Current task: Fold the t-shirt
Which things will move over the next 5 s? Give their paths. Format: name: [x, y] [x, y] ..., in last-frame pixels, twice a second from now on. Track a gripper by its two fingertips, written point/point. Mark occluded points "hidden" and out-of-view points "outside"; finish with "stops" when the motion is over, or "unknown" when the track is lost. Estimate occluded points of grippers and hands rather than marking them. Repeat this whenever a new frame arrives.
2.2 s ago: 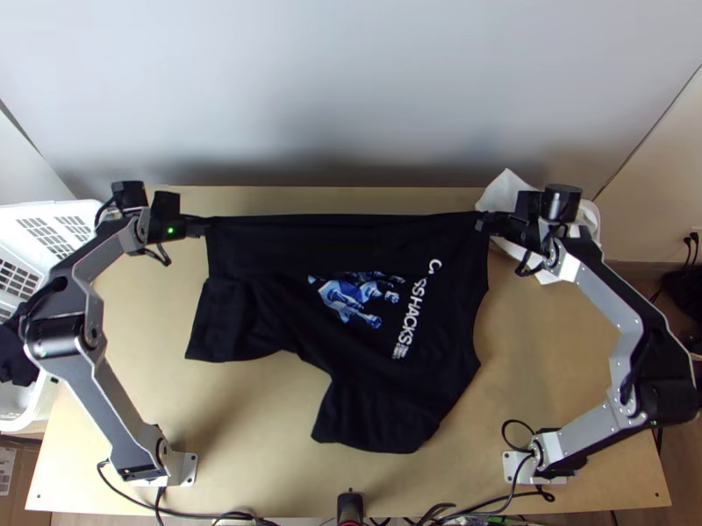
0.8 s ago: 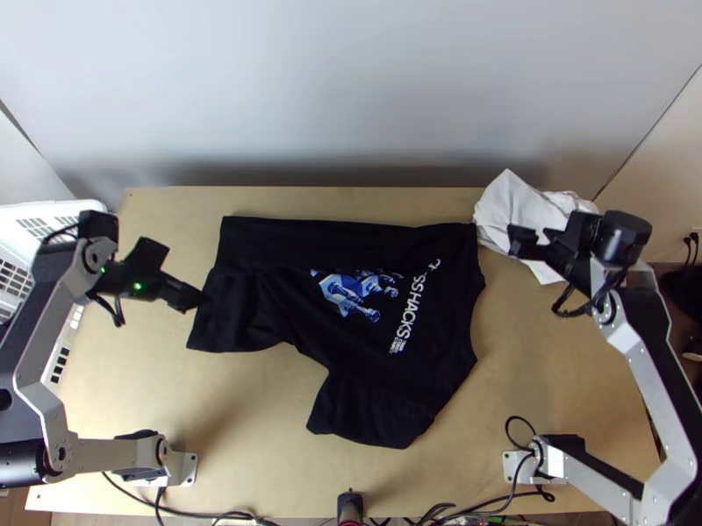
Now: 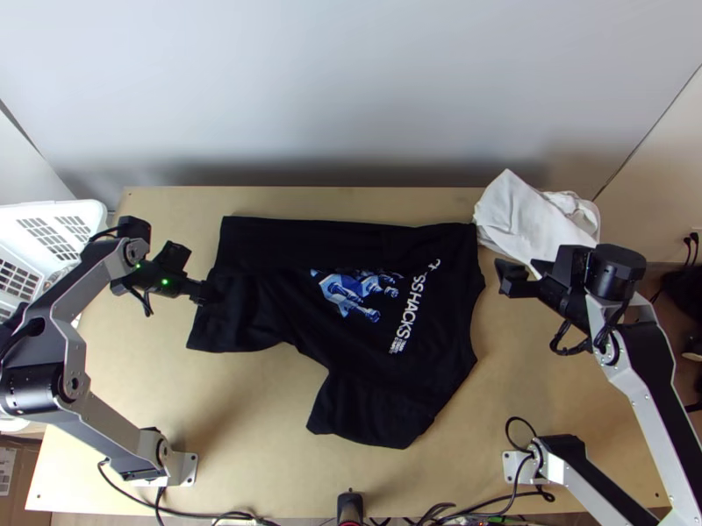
black t-shirt: [351, 312] [351, 312] [352, 312] [352, 312] [355, 319] [358, 326] [359, 330] stops
robot's left gripper: [202, 294]/[225, 302] [200, 295]/[222, 303] [211, 299]/[231, 305] [226, 296]/[231, 297] [220, 294]/[220, 294] [211, 340]/[211, 340] [212, 364]/[212, 364] [222, 356]/[222, 356] [233, 352]/[233, 352] [224, 349]/[241, 367] [195, 374]/[215, 396]
robot's right gripper: [490, 260]/[529, 259] [489, 269]/[527, 269] [488, 271]/[526, 271] [488, 270]/[526, 271] [489, 268]/[527, 269] [489, 266]/[528, 267] [443, 291]/[478, 279] [335, 354]/[358, 327] [295, 345]/[317, 324] [295, 295]/[321, 281] [317, 273]/[347, 260]

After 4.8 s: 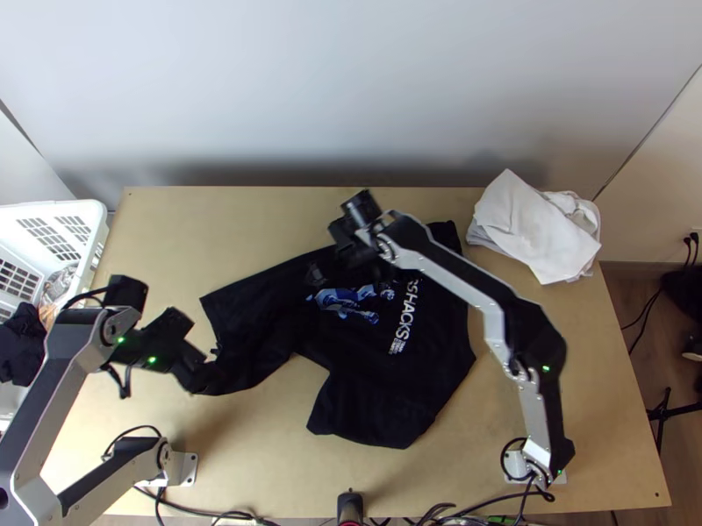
robot's left gripper: [205, 362]/[225, 383] [193, 379]/[212, 402] [216, 375]/[231, 393] [230, 381]/[230, 381] [228, 398]/[228, 398] [221, 398]/[221, 398] [223, 383]/[223, 383] [226, 369]/[226, 369] [228, 362]/[228, 362] [228, 356]/[228, 356] [220, 335]/[220, 335]
robot's right gripper: [302, 280]/[330, 267] [336, 272]/[366, 261] [344, 279]/[375, 268] [346, 277]/[377, 267] [349, 277]/[380, 268] [373, 299]/[405, 291] [422, 362]/[447, 334] [444, 429]/[452, 384] [442, 441]/[437, 396] [416, 413]/[416, 400] [406, 370]/[407, 369]

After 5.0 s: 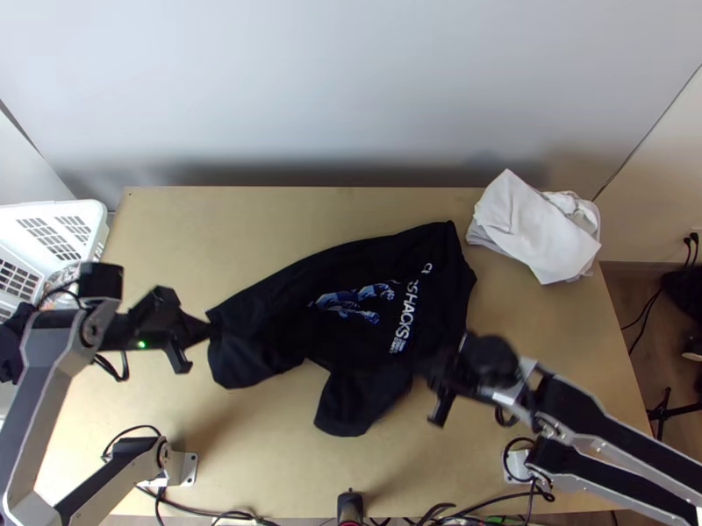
black t-shirt: [353, 327] [339, 288] [326, 250] [322, 219] [323, 189] [339, 181] [356, 233] [374, 285] [384, 330] [386, 359] [385, 368]
robot's left gripper: [220, 335]/[220, 335] [193, 246]/[193, 246] [154, 200]/[154, 200] [111, 135]/[111, 135] [80, 97]/[80, 97] [46, 70]/[46, 70] [52, 108]/[52, 108] [83, 191]/[83, 191] [89, 266]/[89, 266] [134, 320]/[134, 320] [211, 320]/[211, 320]
robot's right gripper: [406, 370]/[407, 369] [428, 253]/[429, 252] [472, 188]/[474, 187] [523, 114]/[524, 113] [564, 54]/[566, 53] [618, 6]/[620, 5] [672, 31]/[674, 30] outside outside [665, 234]/[665, 232] [529, 269]/[530, 268]

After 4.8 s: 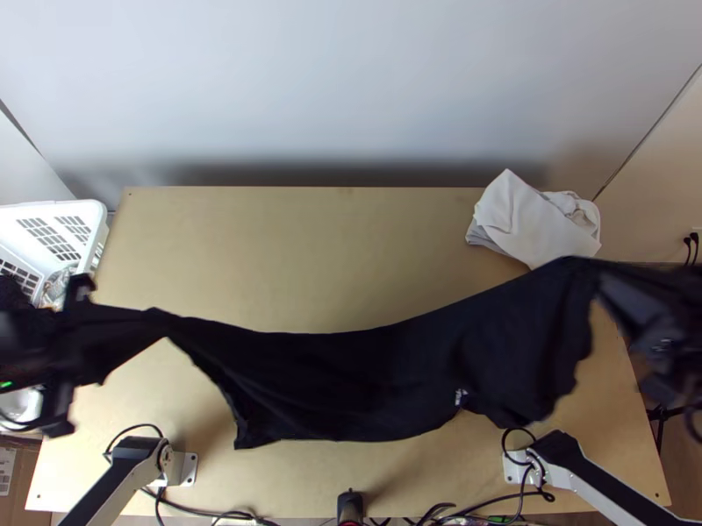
black t-shirt: [389, 369] [378, 366] [375, 351] [362, 331] [358, 314] [355, 308] [352, 300] [349, 293] [347, 285] [349, 281] [353, 284]
robot's left gripper: [184, 321]/[184, 321] [233, 311]/[233, 311] [216, 272]/[216, 272] [178, 242]/[178, 242] [179, 235]/[179, 235] [189, 234]/[189, 234] [195, 229]/[195, 229] [201, 223]/[201, 223] [204, 215]/[204, 215] [207, 208]/[209, 208] [193, 197]/[213, 199]
robot's right gripper: [571, 262]/[572, 261] [494, 264]/[495, 263] [511, 231]/[512, 231] [542, 213]/[543, 213] [527, 199]/[528, 199] [510, 181]/[511, 181] [492, 177]/[492, 177] [479, 176]/[480, 176] [473, 161]/[474, 161] [469, 157]/[470, 157] [463, 139]/[495, 139]

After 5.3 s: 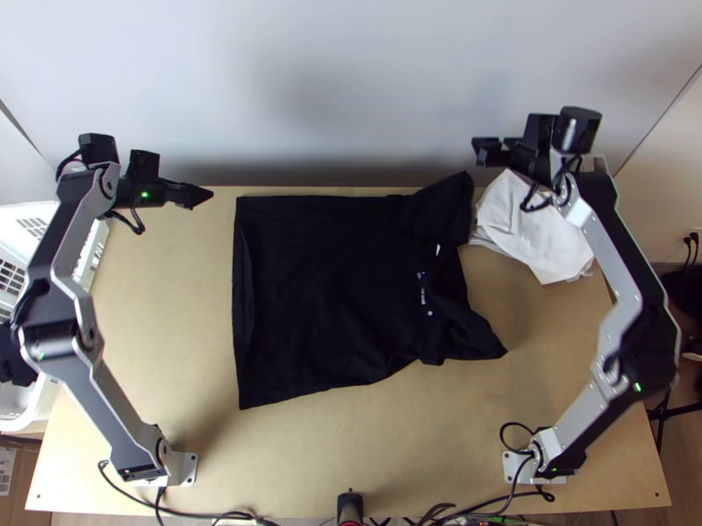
black t-shirt: [353, 285] [353, 286] [353, 286] [353, 286] [354, 286] [365, 286] stops
robot's left gripper: [194, 191]/[216, 197] [205, 236]/[227, 247] [216, 294]/[237, 311] [215, 301]/[237, 320] [214, 297]/[236, 317] [213, 293]/[235, 313] [212, 293]/[235, 313] [237, 353]/[254, 373] [253, 380]/[268, 397] [260, 362]/[276, 379] [248, 360]/[265, 378]
robot's right gripper: [466, 140]/[501, 140] [472, 208]/[507, 209] [467, 298]/[502, 299] [458, 328]/[489, 328] [477, 315]/[478, 315] [534, 319]/[534, 319] [519, 296]/[559, 305] [481, 290]/[522, 289] [470, 291]/[511, 290] [471, 297]/[512, 296] [473, 297]/[513, 296]

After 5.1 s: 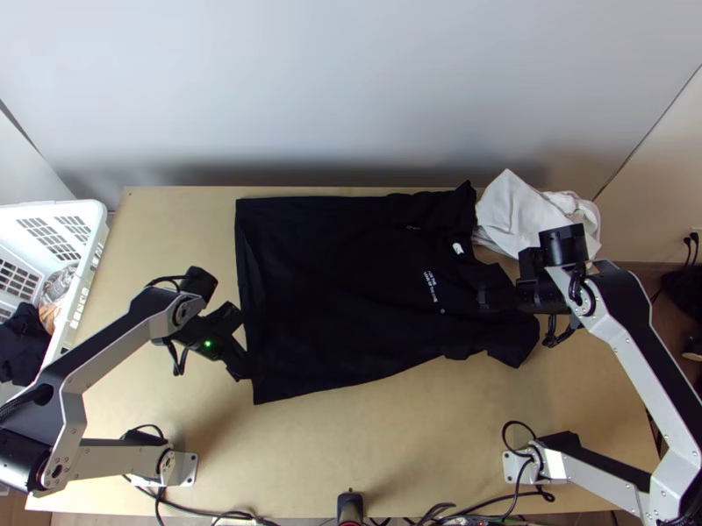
black t-shirt: [369, 287] [369, 287] [369, 287] [364, 288] [354, 291] [342, 295] [339, 297] [340, 298] [344, 303] [348, 309] [350, 313]
robot's left gripper: [247, 362]/[264, 380] [244, 366]/[261, 384] [259, 366]/[268, 377] [259, 362]/[259, 362] [223, 368]/[223, 368] [197, 375]/[197, 375] [192, 376]/[192, 376] [194, 374]/[194, 374] [193, 369]/[193, 369] [192, 360]/[192, 360] [196, 359]/[196, 359]
robot's right gripper: [473, 297]/[513, 296] [476, 295]/[516, 295] [476, 295]/[517, 294] [480, 294]/[520, 294] [480, 295]/[520, 295] [478, 294]/[519, 294] [458, 360]/[495, 359] [478, 383]/[482, 383] [494, 414]/[494, 414] [496, 446]/[503, 434] [464, 402]/[485, 365]

